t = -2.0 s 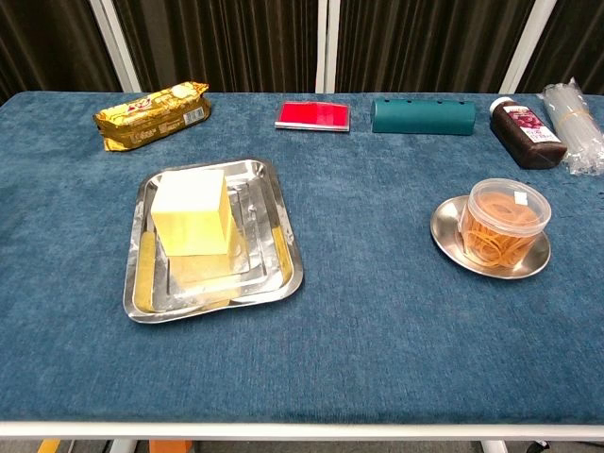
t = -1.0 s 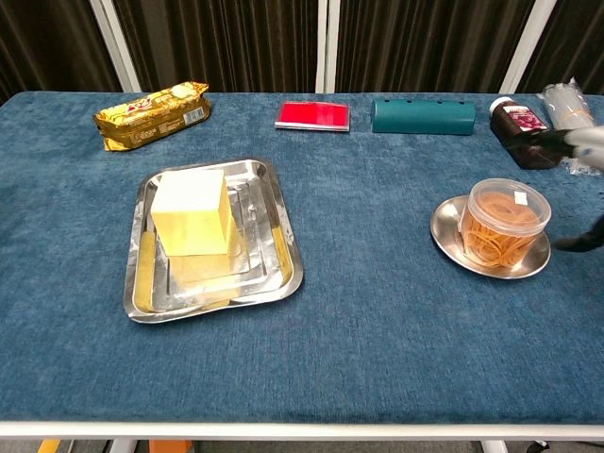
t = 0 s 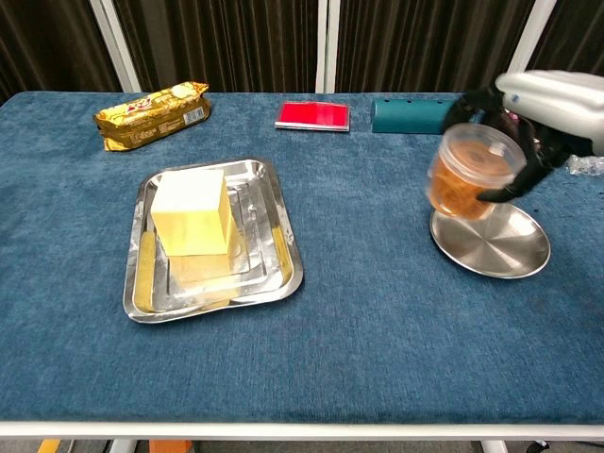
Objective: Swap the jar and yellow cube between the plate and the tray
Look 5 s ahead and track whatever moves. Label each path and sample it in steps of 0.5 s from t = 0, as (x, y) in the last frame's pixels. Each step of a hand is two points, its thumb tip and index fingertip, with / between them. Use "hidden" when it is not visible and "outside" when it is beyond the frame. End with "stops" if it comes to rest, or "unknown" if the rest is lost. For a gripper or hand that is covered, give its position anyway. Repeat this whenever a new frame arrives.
clear jar of orange rubber bands: (475, 172) (369, 211) (366, 234) (366, 240) stops
yellow cube: (192, 212) (192, 212) (192, 212) (192, 212) (192, 212) (192, 212) (210, 193) (255, 145) (311, 138) (331, 160) (335, 164)
left robot hand: outside outside outside outside (72, 218)/(106, 92) (170, 242)/(209, 129) (210, 225)/(245, 131) (262, 163)/(288, 93) (315, 148)/(341, 83) (322, 165)/(351, 81) (296, 174)/(329, 67)
right robot hand: (478, 196)/(443, 130) (376, 236)/(331, 175) (380, 253)/(327, 176) (465, 207)/(420, 91) (574, 140)/(559, 8) outside outside outside outside outside outside

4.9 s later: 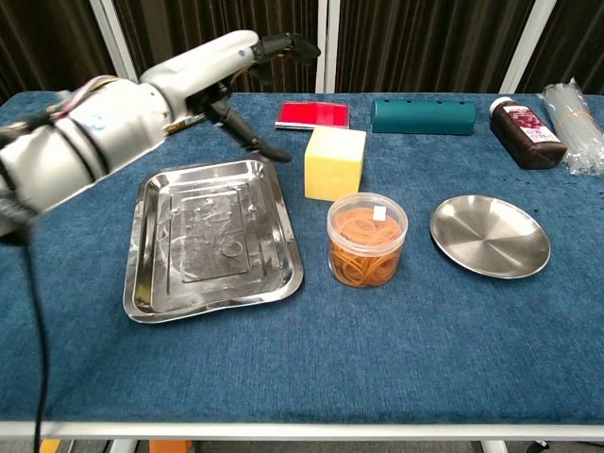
clear jar of orange rubber bands: (366, 240) (366, 240) (366, 240) (366, 243) (367, 224) (206, 194) (211, 210) stops
yellow cube: (335, 164) (335, 164) (335, 164) (335, 164) (335, 164) (335, 164) (335, 164) (335, 164) (334, 163) (349, 163) (444, 179)
left robot hand: (291, 159)/(319, 53) (315, 237)/(369, 123) (356, 272)/(416, 165) (369, 276)/(417, 199) (377, 250)/(412, 188) (217, 215)/(243, 159) (191, 220)/(220, 113) (94, 208)/(106, 92) outside outside outside
right robot hand: outside outside outside outside outside outside outside (529, 128)/(509, 23) (378, 172)/(347, 89) (359, 176)/(335, 102) (456, 195)/(427, 112)

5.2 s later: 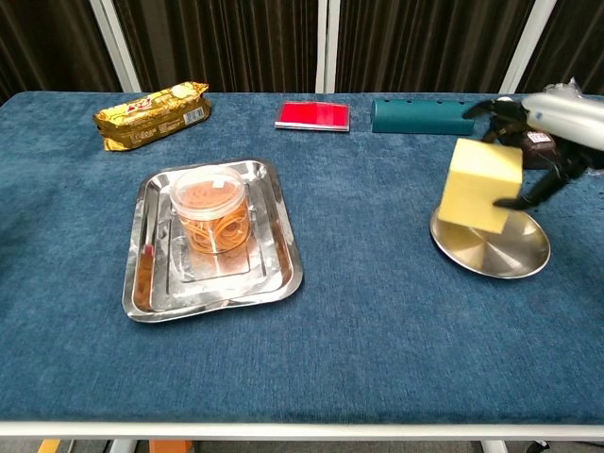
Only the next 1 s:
yellow cube: (481, 186) (496, 208) (501, 221)
right robot hand: (494, 203)/(463, 116) (510, 226)/(480, 134) (519, 252)/(480, 143)

